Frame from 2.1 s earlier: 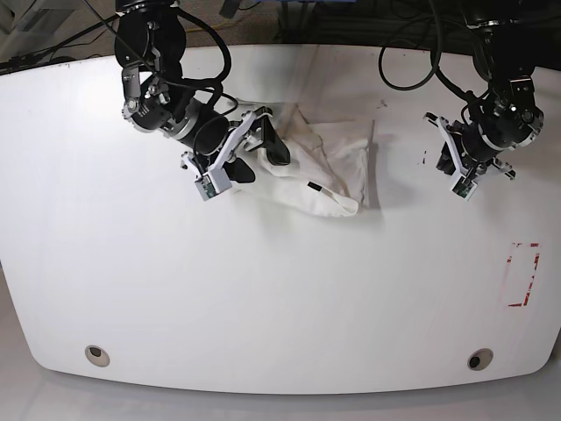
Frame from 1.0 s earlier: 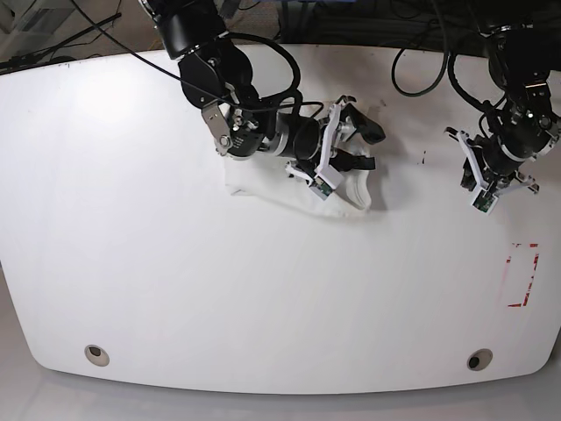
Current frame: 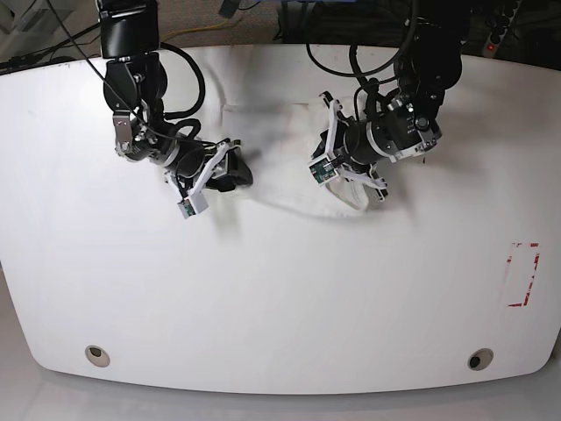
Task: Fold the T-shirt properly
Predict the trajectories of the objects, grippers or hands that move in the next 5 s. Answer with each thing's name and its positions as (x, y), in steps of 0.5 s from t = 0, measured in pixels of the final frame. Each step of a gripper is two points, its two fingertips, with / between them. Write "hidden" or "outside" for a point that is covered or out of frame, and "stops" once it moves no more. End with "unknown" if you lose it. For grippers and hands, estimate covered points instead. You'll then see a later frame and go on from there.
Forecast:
white T-shirt: (299, 158) (301, 164) (300, 168) (298, 173) (321, 178) (339, 180) (344, 180) (344, 180) (331, 184) stops
robot's left gripper: (318, 171)/(316, 167) (352, 175)/(350, 172) (371, 211)/(368, 207) (329, 161)/(326, 157) (359, 211)/(356, 208) (386, 222)/(383, 219) (393, 165)/(391, 162) (385, 165)/(382, 162) (385, 151)/(382, 149) (385, 172)/(381, 168) (342, 227)/(314, 212)
robot's right gripper: (245, 184)/(232, 189) (232, 175)/(219, 179) (239, 190)/(224, 197) (225, 188)/(211, 195) (257, 153)/(244, 162) (296, 142)/(283, 155) (298, 194)/(285, 206) (321, 214)/(308, 223) (275, 210)/(262, 218) (252, 236)/(238, 245) (225, 232)/(210, 240)

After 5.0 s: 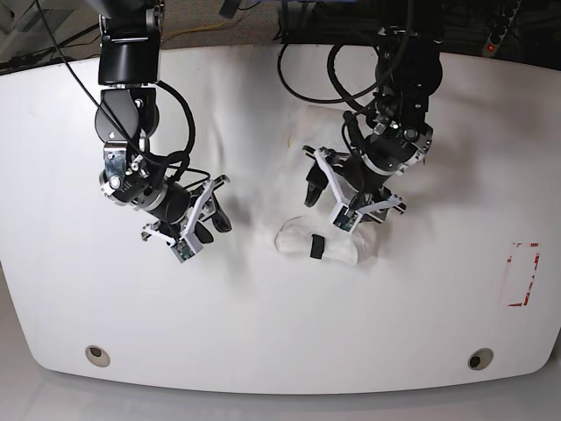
white T-shirt: (330, 184) (328, 187) (428, 197) (526, 182) (549, 156) stops
robot's left gripper: (342, 227)/(314, 212) (331, 207)/(296, 192) (425, 202)/(392, 189) (522, 188)/(493, 176) (558, 171)/(530, 157) (538, 218)/(507, 204) (462, 226)/(425, 215) (415, 140)/(379, 126) (417, 40)/(381, 27) outside outside
robot's right gripper: (225, 232)/(210, 240) (209, 225)/(194, 233) (204, 230)/(189, 237) (207, 225)/(191, 233) (207, 218)/(191, 226) (196, 224)/(180, 232) (163, 216)/(146, 221) (158, 130)/(142, 134) (166, 50)/(150, 54) outside outside

